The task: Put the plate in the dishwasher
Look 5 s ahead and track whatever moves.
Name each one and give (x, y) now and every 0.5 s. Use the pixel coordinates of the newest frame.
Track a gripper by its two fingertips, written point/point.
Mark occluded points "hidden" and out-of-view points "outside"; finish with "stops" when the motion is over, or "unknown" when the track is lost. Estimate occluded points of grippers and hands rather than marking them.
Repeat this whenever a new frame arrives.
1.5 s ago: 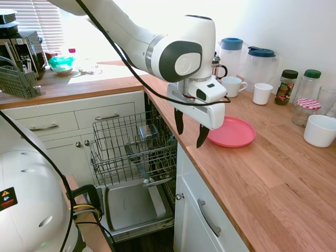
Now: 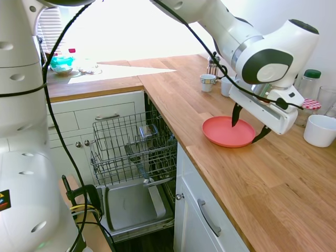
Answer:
red plastic plate: (229, 132) (229, 132) (229, 132) (229, 131) (228, 129) (207, 104) (160, 98) (138, 106) (125, 118) (113, 131) (112, 132)
gripper: (257, 144)/(239, 128) (256, 150)/(240, 132) (254, 151)/(244, 137) (252, 149)/(249, 145) (249, 143)/(249, 143) (226, 105)/(226, 105) (184, 85)/(184, 85) (132, 97)/(132, 97) (117, 103)/(117, 103) (114, 122)/(114, 122) (114, 121)/(114, 121)

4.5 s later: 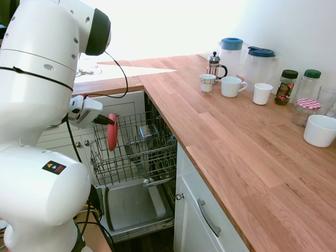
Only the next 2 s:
red plastic plate: (112, 132) (112, 132) (112, 131) (112, 138) (108, 142)
gripper: (113, 123)/(113, 123) (114, 121)/(114, 121) (116, 124)/(114, 125) (113, 125)/(109, 127) (111, 111)/(103, 114)

